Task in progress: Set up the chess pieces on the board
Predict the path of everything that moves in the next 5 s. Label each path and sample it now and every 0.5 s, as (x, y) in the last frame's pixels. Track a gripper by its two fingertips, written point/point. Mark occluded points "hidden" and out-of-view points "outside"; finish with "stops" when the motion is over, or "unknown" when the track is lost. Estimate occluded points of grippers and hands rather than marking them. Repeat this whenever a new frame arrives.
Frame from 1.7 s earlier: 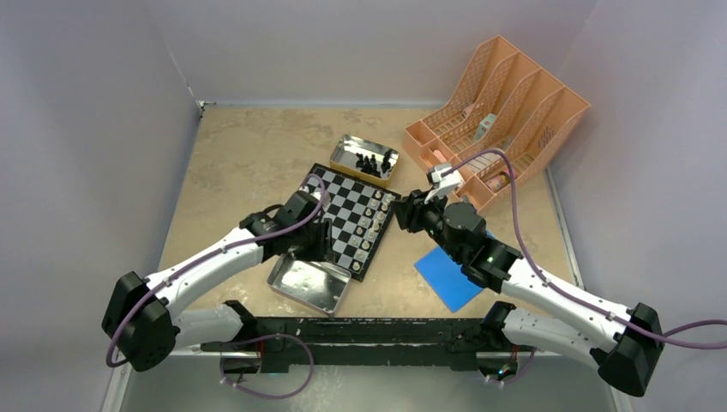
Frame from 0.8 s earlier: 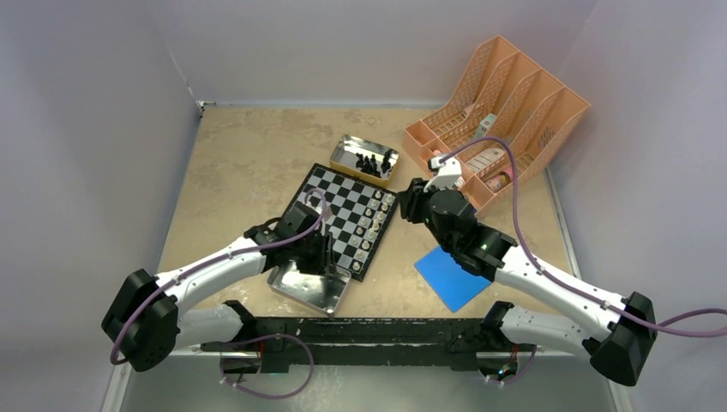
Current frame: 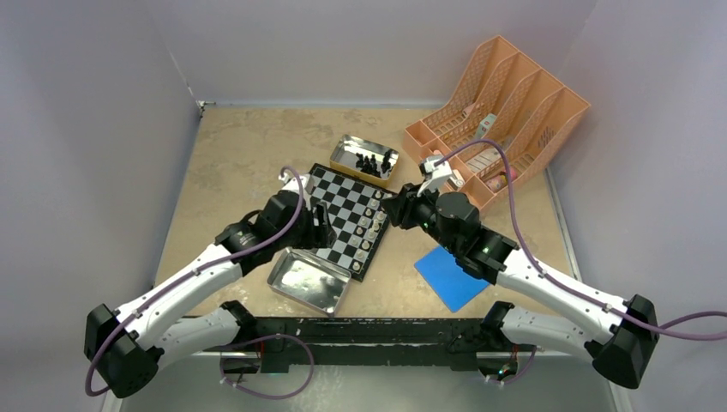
robot's left gripper: (311, 234)/(334, 234) (291, 237)/(310, 226) (277, 291)/(288, 278) (279, 303)/(287, 290) (279, 301)/(285, 287) (270, 271)/(275, 256) (250, 248)/(258, 233) (236, 239)/(245, 224) stops
robot's right gripper: (382, 199)/(391, 196) (353, 210)/(360, 206) (354, 228)/(360, 223) (350, 227)/(356, 223) (324, 244)/(329, 240) (331, 280)/(336, 276) (321, 295)/(326, 290) (326, 295)/(332, 289) (331, 295)/(335, 290) stops

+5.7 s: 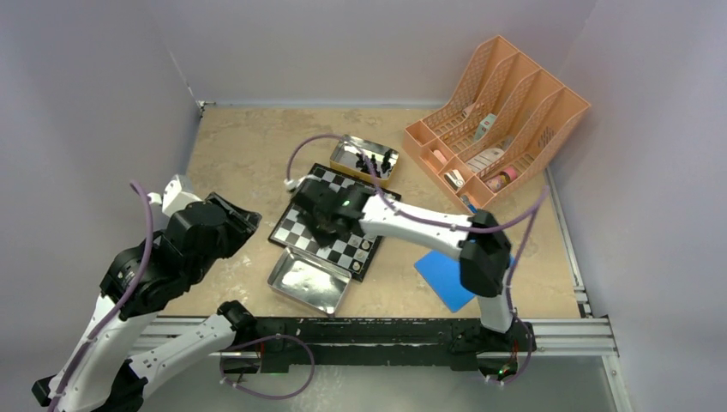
robot's left gripper: (246, 226)/(257, 215) (266, 217)/(279, 208) (268, 206)/(282, 198) (270, 204)/(283, 196) (274, 206)/(287, 198) (275, 207)/(288, 198) (276, 209)/(288, 200) (274, 211)/(287, 203) (275, 212)/(289, 204) (279, 210)/(293, 202) (282, 209)/(295, 201)
robot's right gripper: (320, 241)/(320, 241) (320, 218)/(321, 217) (329, 230)/(330, 229) (330, 231)/(331, 229) (333, 234)/(335, 232) (335, 235)/(338, 232) (334, 233)/(335, 232) (333, 234)/(335, 232) (336, 234)/(336, 234) (340, 241)/(340, 241) (345, 247)/(345, 247)

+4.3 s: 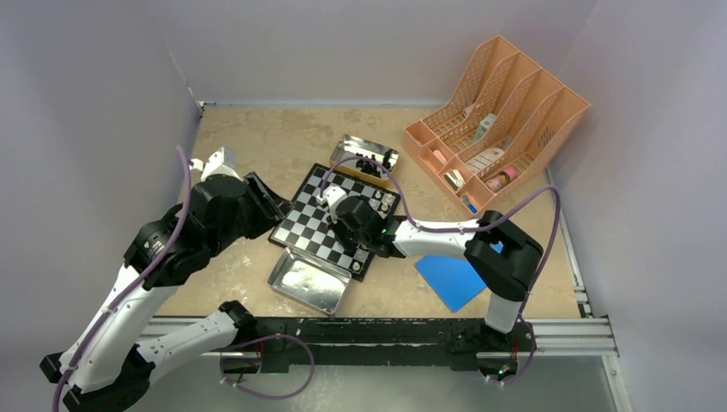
robot's left gripper: (277, 212)/(291, 204) (281, 209)/(295, 201) (282, 210)/(296, 202) (281, 210)/(295, 202) (279, 210)/(293, 202) (278, 221)/(292, 214) (260, 221)/(272, 214) (251, 225)/(263, 218) (272, 250)/(281, 240) (286, 287)/(292, 279) (289, 295)/(294, 287)
robot's right gripper: (337, 237)/(337, 237) (343, 247)/(343, 247) (347, 248)/(347, 248) (348, 247)/(349, 246) (348, 249)/(352, 245) (338, 234)/(342, 231) (323, 274)/(327, 269) (314, 281)/(318, 276) (326, 268)/(330, 263) (338, 262)/(342, 257) (346, 261)/(350, 256)

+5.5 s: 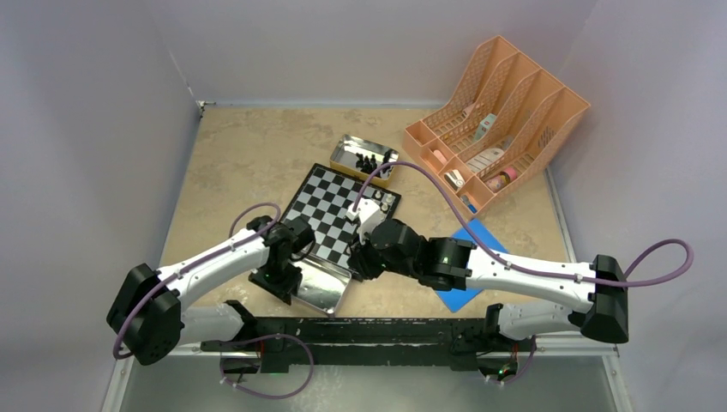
robot's right gripper: (348, 260)/(353, 256) (351, 261)/(355, 257) (352, 262)/(357, 258) (349, 263)/(354, 259) (327, 277)/(331, 271) (310, 295)/(313, 286) (305, 300)/(305, 290) (310, 307)/(308, 295) (311, 306)/(309, 297) (311, 304)/(310, 297) (310, 299)/(310, 293)

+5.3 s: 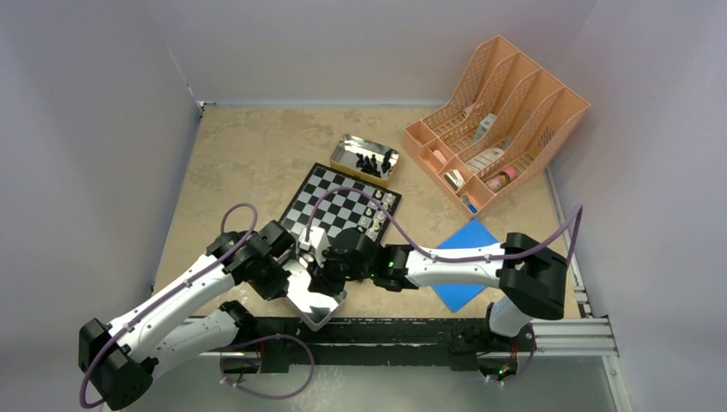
robot's left gripper: (284, 293)/(285, 292) (292, 303)/(292, 302) (295, 305)/(296, 303) (294, 304)/(295, 301) (292, 300)/(294, 297) (288, 291)/(295, 276) (267, 250)/(278, 236) (257, 253)/(269, 239) stops
robot's right gripper: (308, 288)/(310, 282) (321, 275)/(325, 271) (331, 271)/(335, 267) (334, 272)/(339, 268) (335, 272)/(340, 267) (330, 271)/(334, 267) (325, 283)/(330, 278) (326, 282)/(332, 276) (327, 279)/(332, 273) stops

